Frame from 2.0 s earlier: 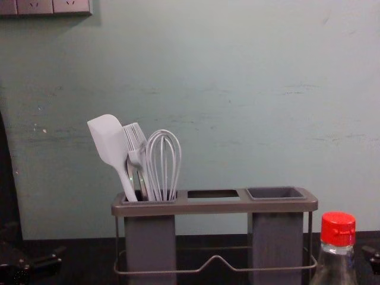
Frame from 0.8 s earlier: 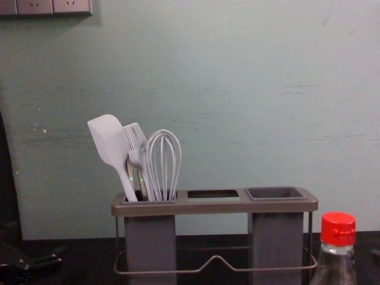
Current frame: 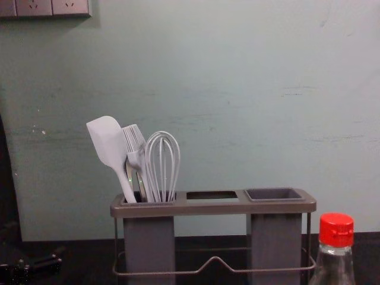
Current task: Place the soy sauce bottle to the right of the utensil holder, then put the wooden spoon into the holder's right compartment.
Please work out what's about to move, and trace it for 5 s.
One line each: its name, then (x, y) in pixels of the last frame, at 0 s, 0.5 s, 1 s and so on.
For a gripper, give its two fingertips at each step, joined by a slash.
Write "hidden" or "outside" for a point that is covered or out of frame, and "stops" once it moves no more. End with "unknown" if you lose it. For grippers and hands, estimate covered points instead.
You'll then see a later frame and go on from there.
soy sauce bottle with red cap: (336, 261) (336, 261) (336, 261) (336, 261) (336, 261) (338, 261) (343, 261) (367, 250) (369, 245) (359, 244) (349, 241)
right gripper: outside outside outside (328, 276)/(375, 251) (308, 261)/(356, 232) (304, 252)/(350, 230) (314, 241)/(349, 228) (345, 214)/(374, 207) (348, 202)/(379, 197) (336, 201)/(366, 195) (327, 199)/(356, 192)

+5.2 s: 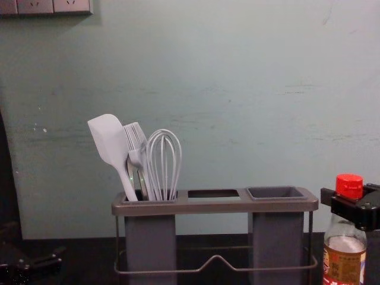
right gripper: (324, 197)/(353, 191) (319, 202)/(357, 194) (330, 211)/(372, 195) (350, 242)/(379, 221) (357, 270)/(379, 250) (357, 281)/(379, 261) outside outside outside outside outside

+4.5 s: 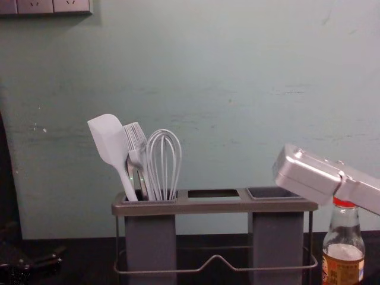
wooden spoon: hidden hidden hidden hidden hidden hidden hidden hidden (249, 258) (275, 198) (289, 150)
right gripper: outside outside outside outside outside outside outside outside (267, 275)/(274, 262) (284, 210)/(290, 199) (290, 159)/(298, 150)

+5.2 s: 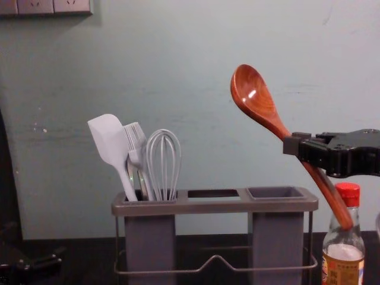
wooden spoon: (287, 138) (287, 133) (286, 129) (280, 108) (261, 104) (254, 111) (254, 119) (261, 129) (264, 149) (262, 186) (260, 201)
right gripper: (286, 145)/(296, 138) (286, 141)/(296, 134) (286, 137)/(296, 130) (280, 115)/(290, 110) (258, 109)/(270, 106) (249, 116)/(262, 113) (249, 124)/(262, 121) (257, 135)/(269, 132) (262, 139)/(279, 136) (263, 132)/(294, 130) (304, 125)/(347, 123)

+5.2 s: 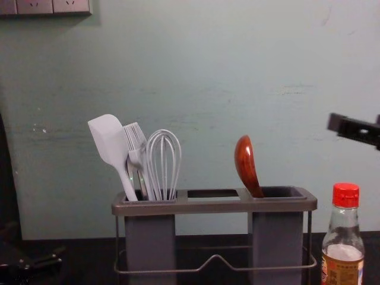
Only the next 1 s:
right gripper: (331, 122)/(379, 121) outside (377, 189)/(379, 181)

